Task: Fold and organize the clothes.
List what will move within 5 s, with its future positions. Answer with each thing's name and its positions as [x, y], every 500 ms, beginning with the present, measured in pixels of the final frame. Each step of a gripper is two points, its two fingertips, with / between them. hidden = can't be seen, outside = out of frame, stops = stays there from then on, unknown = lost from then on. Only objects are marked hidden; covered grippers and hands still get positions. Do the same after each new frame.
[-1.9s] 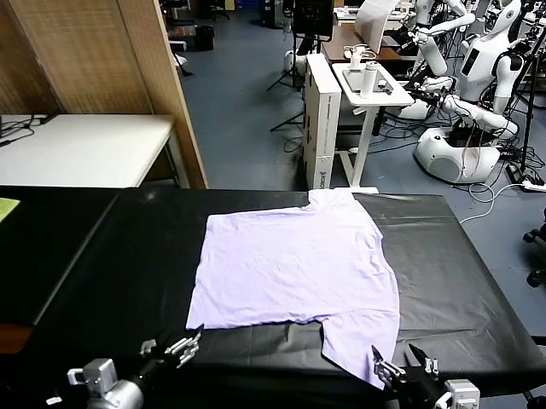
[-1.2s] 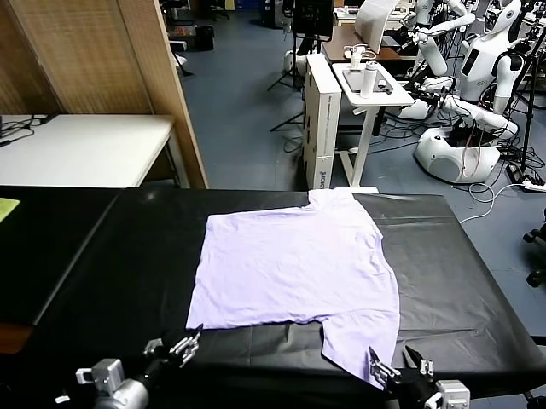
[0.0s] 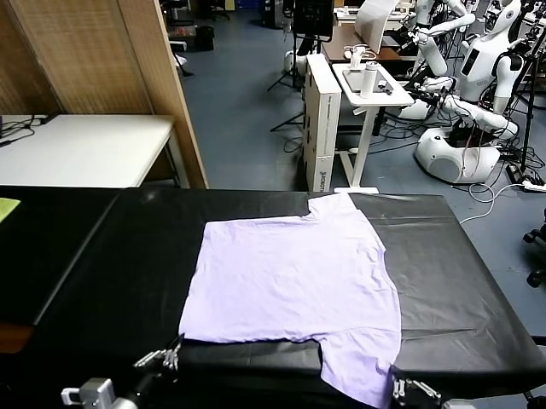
lavender T-shirt: [298, 285] [295, 273] [292, 260] [292, 255] [292, 255] [292, 255] [292, 255] [290, 259] [288, 271] [286, 287] [285, 289]
robot's left gripper: [185, 327]/[188, 327] [189, 293]/[192, 293] [194, 278]/[197, 278] [192, 272]/[195, 272] [184, 268]/[201, 268] [176, 277]/[207, 276] [177, 289]/[208, 288] [191, 293]/[194, 293] [180, 311]/[183, 312] [163, 334]/[185, 335] [159, 302]/[195, 303]
robot's right gripper: [388, 326]/[384, 326] [383, 272]/[380, 272] [384, 251]/[381, 251] [378, 253]/[376, 253] [392, 255]/[368, 255] [399, 284]/[366, 289] [391, 289]/[371, 292] [384, 300]/[381, 301] [383, 329]/[380, 330] [403, 328]/[365, 337] [402, 274]/[368, 279]

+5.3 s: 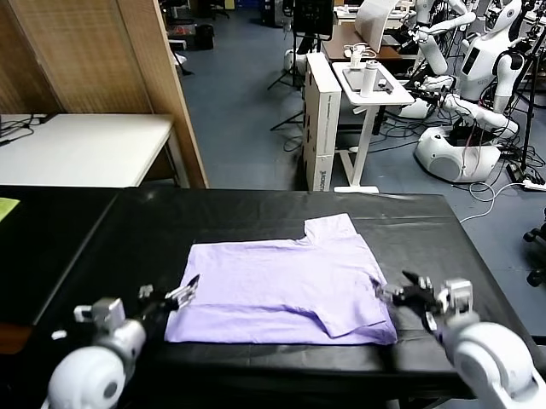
lavender T-shirt: [285, 289] [285, 289] [285, 289] [285, 289] [285, 289] [285, 288] [285, 286] [283, 290] [282, 301] [281, 306] [280, 309]
robot's left gripper: [173, 267]/[205, 267] [192, 243]/[220, 241] [188, 241]/[215, 238] [189, 246]/[210, 244] [197, 247]/[204, 247] [200, 246]/[202, 246] [194, 240]/[197, 240] [192, 247]/[195, 247] [186, 267]/[189, 267] [182, 273]/[185, 273] [178, 287]/[181, 287]
robot's right gripper: [400, 240]/[368, 243] [382, 226]/[353, 230] [373, 223]/[346, 226] [369, 224]/[347, 226] [359, 227]/[352, 227] [357, 220]/[354, 220] [362, 212]/[360, 212] [370, 242]/[368, 243] [377, 267]/[374, 268] [379, 284]/[376, 285] [377, 291]/[375, 292]

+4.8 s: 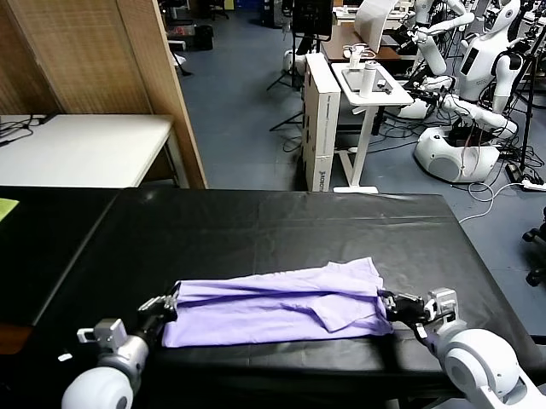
lavender T-shirt: [281, 308] [278, 312] [277, 312] [277, 313] [276, 313] [276, 313] [277, 313] [278, 312] [280, 308] [288, 293] [286, 293]
robot's left gripper: [181, 283]/[184, 282] [176, 290]/[179, 290] [146, 303]/[181, 297] [155, 290]/[187, 282] [163, 286]/[195, 280] [164, 298]/[196, 291] [166, 295]/[197, 287] [179, 292]/[186, 290] [184, 285]/[187, 285] [199, 262]/[202, 262] [177, 263]/[207, 260]
robot's right gripper: [378, 290]/[375, 291] [376, 294]/[371, 296] [394, 280]/[362, 287] [391, 257]/[360, 261] [380, 256]/[351, 260] [375, 249]/[346, 254] [372, 251]/[343, 257] [360, 260]/[350, 262] [364, 261]/[361, 261] [364, 247]/[358, 248] [384, 241]/[353, 245]

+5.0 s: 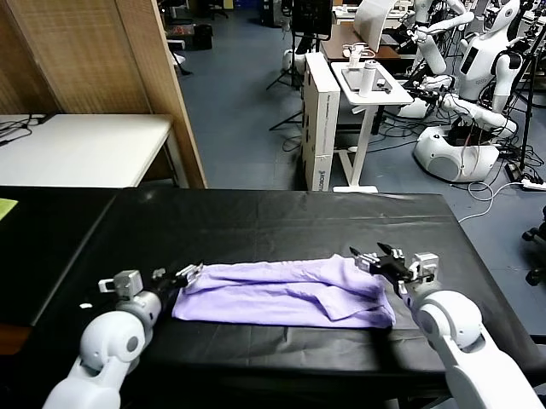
lavender T-shirt: [286, 293] [286, 293] [287, 293] [288, 293] [288, 293] [252, 291] [219, 288] [217, 287] [228, 286] [231, 287] [233, 287]
robot's left gripper: [177, 263]/[207, 260] [177, 279]/[204, 273] [183, 287]/[208, 279] [189, 290]/[213, 282] [202, 290]/[206, 289] [162, 281]/[166, 281] [112, 266]/[117, 267] [185, 264]/[189, 263] [226, 264]/[230, 264] [247, 266]/[250, 265] [252, 271]/[255, 271]
robot's right gripper: [384, 241]/[353, 245] [392, 248]/[361, 253] [390, 251]/[359, 255] [386, 252]/[355, 257] [385, 252]/[353, 257] [383, 253]/[352, 257] [383, 257]/[351, 260] [391, 264]/[359, 266] [391, 265]/[359, 268] [390, 266]/[358, 269] [387, 265]/[355, 269]

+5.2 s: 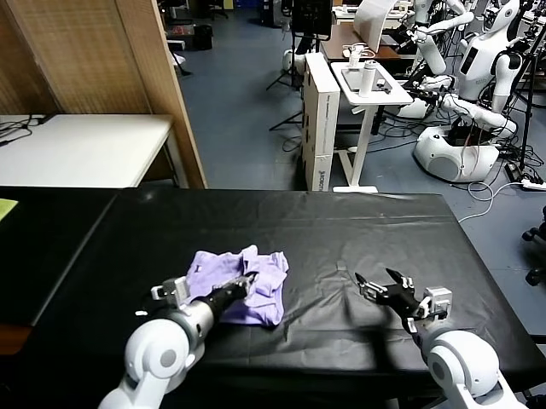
lavender T-shirt: [234, 287] [236, 288] [237, 289] [237, 289] [238, 288] [240, 286] [243, 285] [243, 285] [247, 285] [209, 279] [161, 273]
robot's left gripper: [257, 271]/[260, 270] [260, 274]/[275, 272] [239, 269]/[267, 264] [203, 272]/[233, 269] [194, 273]/[225, 269] [188, 273]/[218, 268] [188, 264]/[217, 259] [196, 274]/[218, 264] [202, 277]/[220, 265] [197, 269]/[200, 267] [141, 259]/[145, 258]
robot's right gripper: [386, 266]/[355, 269] [377, 264]/[346, 270] [349, 262]/[320, 273] [306, 255]/[278, 266] [287, 263]/[275, 267] [290, 262]/[288, 262] [315, 250]/[287, 255] [326, 244]/[298, 249] [329, 245]/[300, 250] [333, 246]/[304, 251] [333, 250]/[304, 253]

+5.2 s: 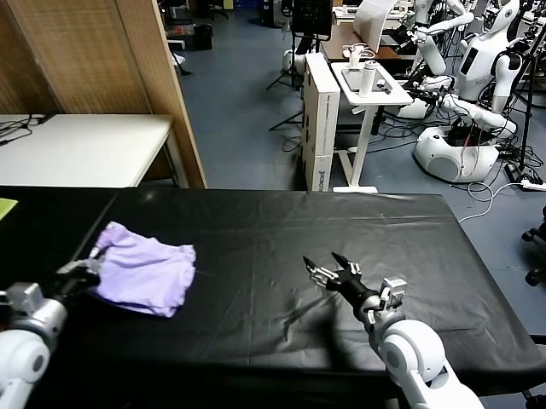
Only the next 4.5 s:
lavender T-shirt: [142, 270] [141, 268] [200, 279] [211, 284] [215, 285] [242, 278] stops
robot's left gripper: [112, 248]/[117, 248] [131, 241]/[136, 241] [233, 258]/[237, 257] [237, 262]/[269, 261] [211, 259]/[244, 257] [201, 260]/[233, 258] [194, 261]/[226, 257] [180, 270]/[214, 269] [175, 303]/[211, 304] [173, 313]/[210, 314]
robot's right gripper: [332, 250]/[303, 253] [332, 255]/[303, 258] [331, 259]/[302, 262] [308, 271]/[280, 271] [279, 280]/[256, 279] [288, 269]/[285, 269] [321, 254]/[292, 260] [375, 239]/[339, 249] [419, 284]/[377, 289] [419, 294]/[378, 298]

